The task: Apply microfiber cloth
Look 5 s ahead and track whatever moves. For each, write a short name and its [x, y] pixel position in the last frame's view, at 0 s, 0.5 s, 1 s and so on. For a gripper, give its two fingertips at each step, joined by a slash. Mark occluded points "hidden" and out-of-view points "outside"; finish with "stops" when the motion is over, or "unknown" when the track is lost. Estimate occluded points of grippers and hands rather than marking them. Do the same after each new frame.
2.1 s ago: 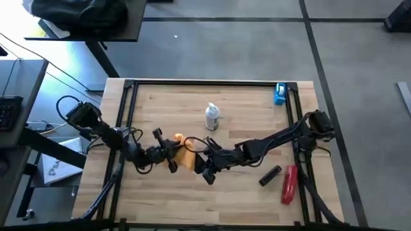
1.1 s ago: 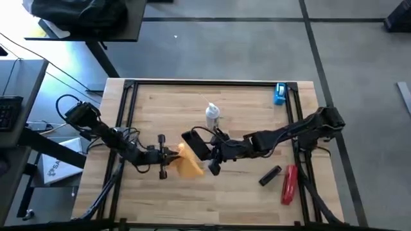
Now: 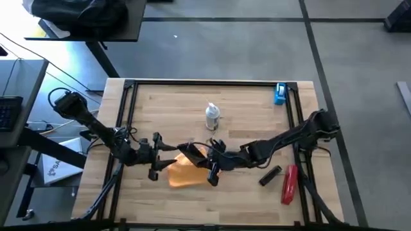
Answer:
black smartphone: [192, 154] [190, 156] [189, 160] [186, 163] [185, 162] [185, 162] [185, 161] [184, 160] [184, 159] [184, 157] [185, 156]
left gripper: [178, 148]/[177, 160] [175, 151]/[174, 164] [169, 149]/[168, 163] [174, 146]/[172, 159] [175, 144]/[173, 156] [177, 141]/[175, 153] [178, 142]/[175, 153] [177, 146]/[174, 158] [179, 146]/[176, 157] [181, 147]/[179, 153] [182, 148]/[180, 152]
right gripper: [200, 159]/[198, 163] [197, 160]/[195, 164] [197, 164]/[195, 167] [193, 166]/[191, 170] [193, 166]/[191, 169] [193, 165]/[191, 169] [192, 164]/[190, 168] [192, 163]/[190, 167] [191, 162]/[189, 166] [190, 161]/[188, 164] [192, 158]/[190, 165]

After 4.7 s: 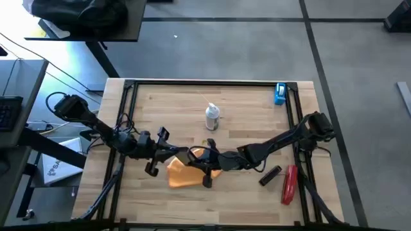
orange microfiber cloth: [192, 168] [192, 168] [192, 168] [192, 168] [192, 168] [192, 168] [192, 168] [192, 168] [191, 169] [179, 181] [180, 180]
black smartphone: [184, 156] [184, 156] [173, 158] [155, 157] [146, 164] [144, 145] stops
left gripper: [182, 149]/[180, 152] [181, 149]/[180, 152] [174, 150]/[173, 153] [158, 151]/[155, 153] [153, 157]/[150, 158] [150, 141]/[148, 144] [152, 142]/[149, 148] [154, 142]/[149, 151] [175, 155]/[170, 164] [176, 173]/[172, 178] [184, 174]/[182, 177]
right gripper: [190, 160]/[188, 164] [195, 157]/[192, 166] [202, 157]/[197, 170] [198, 164]/[195, 178] [197, 165]/[194, 178] [197, 165]/[194, 178] [201, 164]/[197, 177] [204, 163]/[200, 176] [204, 167]/[200, 178] [194, 171]/[192, 185] [205, 166]/[202, 179]

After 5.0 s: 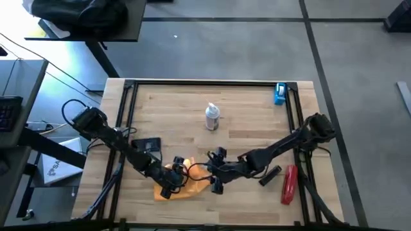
orange microfiber cloth: [180, 180] [191, 165] [204, 153] [214, 151] [216, 149] [213, 146] [212, 145] [210, 144] [209, 140] [207, 136] [214, 139]
left gripper: [184, 174]/[182, 177] [193, 164]/[192, 167] [205, 149]/[204, 152] [215, 141]/[214, 143] [221, 134]/[220, 138] [218, 129]/[217, 138] [209, 138]/[209, 146] [204, 141]/[205, 149] [205, 137]/[206, 144] [207, 132]/[207, 139] [193, 127]/[194, 134]
right gripper: [205, 166]/[202, 179] [214, 155]/[210, 168] [222, 149]/[218, 163] [230, 142]/[224, 155] [225, 136]/[221, 148] [218, 133]/[214, 143] [219, 128]/[214, 137] [219, 126]/[214, 133] [217, 127]/[214, 134] [216, 128]/[213, 135] [227, 127]/[224, 136]

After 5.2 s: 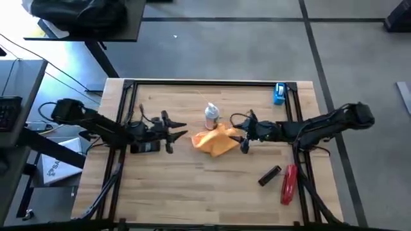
left gripper: [187, 124]/[188, 132] [174, 122]/[175, 128] [169, 120]/[169, 127] [164, 119]/[164, 126] [159, 119]/[158, 126] [153, 119]/[152, 127] [147, 119]/[146, 127] [151, 121]/[150, 128] [153, 123]/[152, 131] [153, 128]/[153, 133] [156, 133]/[156, 135]
right gripper: [232, 126]/[229, 137] [245, 118]/[241, 129] [253, 120]/[251, 128] [262, 121]/[261, 126] [265, 120]/[265, 125] [267, 119]/[267, 123] [270, 118]/[270, 122] [260, 125]/[260, 129] [258, 127]/[258, 130] stops

